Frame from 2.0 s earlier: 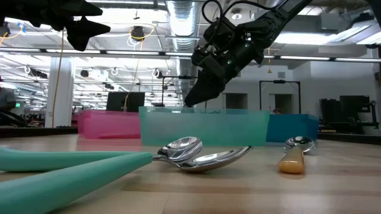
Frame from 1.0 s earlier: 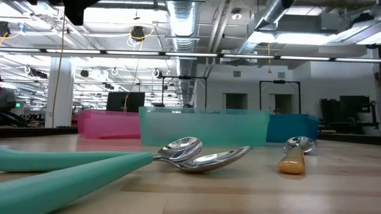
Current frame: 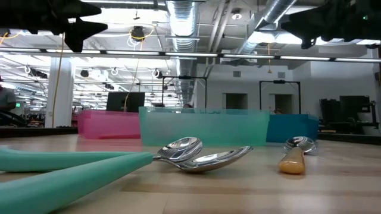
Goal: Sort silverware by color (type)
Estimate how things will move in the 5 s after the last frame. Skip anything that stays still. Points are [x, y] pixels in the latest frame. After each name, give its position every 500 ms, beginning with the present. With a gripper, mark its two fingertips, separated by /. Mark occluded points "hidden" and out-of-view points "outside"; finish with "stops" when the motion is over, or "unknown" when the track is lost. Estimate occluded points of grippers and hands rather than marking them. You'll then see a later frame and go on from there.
robot's left gripper: [107, 26]/[101, 13] [107, 31]/[102, 17] [107, 31]/[102, 19] [107, 31]/[102, 19] [107, 33]/[102, 20] [107, 33]/[102, 20] [107, 33]/[102, 21] [107, 33]/[102, 21] [107, 36]/[102, 24] [106, 36]/[99, 23] [106, 41]/[100, 29]
robot's right gripper: [287, 17]/[280, 25] [286, 23]/[280, 31] [286, 24]/[280, 32] [286, 25]/[280, 33] [286, 27]/[280, 36] [286, 28]/[280, 36] [286, 28]/[280, 36] [286, 28]/[280, 36] [286, 28]/[280, 36] [282, 36]/[276, 45] [273, 47]/[267, 55]

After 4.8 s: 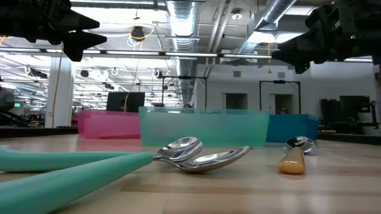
robot's left gripper: [105, 39]/[99, 27] [105, 45]/[99, 34] [105, 48]/[100, 37] [105, 48]/[100, 37] [105, 48]/[100, 37] [106, 35]/[100, 21] [106, 12]/outside outside outside outside outside
robot's right gripper: [277, 45]/[271, 54] [269, 48]/[264, 56] [267, 43]/[263, 52] [267, 43]/[263, 52] [267, 43]/[263, 52] [265, 34]/[261, 46] outside/[247, 4] [255, 21]/[243, 34] [299, 81]/[257, 82] [304, 119]/[260, 113] [335, 152]/[281, 139]

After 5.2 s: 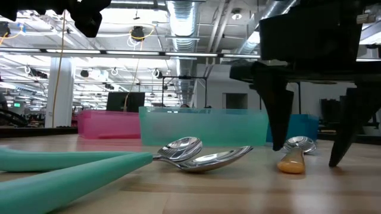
wooden-handled spoon: [296, 155] [297, 156] [316, 158] [276, 126] [214, 89] [147, 51] [139, 51] [136, 74] [133, 98] hidden hidden
robot's left gripper: [109, 1]/outside [109, 2]/outside [108, 6]/outside [108, 5]/outside outside outside outside [85, 2]/outside [86, 3]/outside stops
robot's right gripper: [337, 169]/[283, 153] [343, 178]/[294, 168] [319, 173]/[301, 170] [287, 149]/[278, 148] [213, 87]/[208, 88] [138, 40]/[138, 41] [135, 43]/[137, 44] [128, 75]/[131, 75] [127, 95]/[129, 94] [130, 102]/[133, 100] [129, 106]/[135, 101]

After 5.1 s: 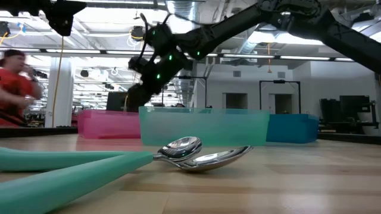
green-handled spoon: [92, 175] [92, 175] [92, 175] [92, 175] [92, 175] [92, 175] [92, 175] [90, 174] [82, 165] [86, 135] [97, 73]
green-handled spoon: [118, 160] [118, 160] [118, 160] [118, 160] [118, 160] [118, 160] [118, 160] [116, 161] [106, 161] [94, 153] [93, 153]
robot's left gripper: [86, 6]/outside [85, 7]/outside [85, 7]/outside [86, 11]/outside [89, 12]/outside [88, 12]/outside [88, 13]/outside [88, 13]/outside [88, 13]/outside [88, 15]/outside [88, 16]/[76, 1]
robot's right gripper: [129, 103]/[136, 98] [165, 15]/[167, 13] outside outside outside [213, 43]/[215, 58] [183, 108]/[188, 115] [185, 152]/[191, 155] [191, 157]/[191, 158] [178, 144]/[179, 144] [171, 83]/[171, 83]

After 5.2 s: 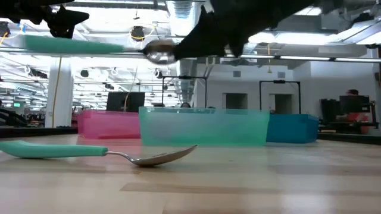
green-handled spoon: [101, 48] [141, 41] [182, 33] [200, 39] [193, 48] [188, 59] [187, 70] [187, 73] [187, 77] [188, 83] [189, 88]
robot's left gripper: [88, 17]/[76, 1] [88, 17]/[76, 1] [89, 17]/[77, 2] [90, 20]/[80, 6] [90, 23]/[80, 9] [91, 24]/[82, 10] [91, 25]/[82, 10] [91, 26]/[82, 12] stops
robot's right gripper: [176, 56]/[176, 56] [194, 51]/[194, 51] [226, 39]/[226, 39] [245, 50]/[246, 50] [229, 66]/[230, 66] [224, 82]/[224, 82] [225, 86]/[225, 86] [225, 89]/[225, 90] [225, 91]/[225, 91] [227, 97]/[227, 97] [227, 98]/[227, 98]

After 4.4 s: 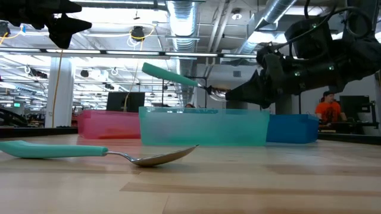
green-handled spoon: [188, 81] [189, 87] [190, 92] [192, 97] hidden hidden hidden hidden hidden hidden hidden
robot's right gripper: [226, 95]/[226, 96] [227, 97]/[227, 98] [227, 102]/[227, 102] [229, 108]/[230, 108] [229, 107]/[230, 108] [227, 104]/[230, 108] [220, 94]/[224, 100] [221, 49]/[222, 58] [235, 42]/[236, 52] [237, 32]/[239, 41] [238, 28]/[237, 42]

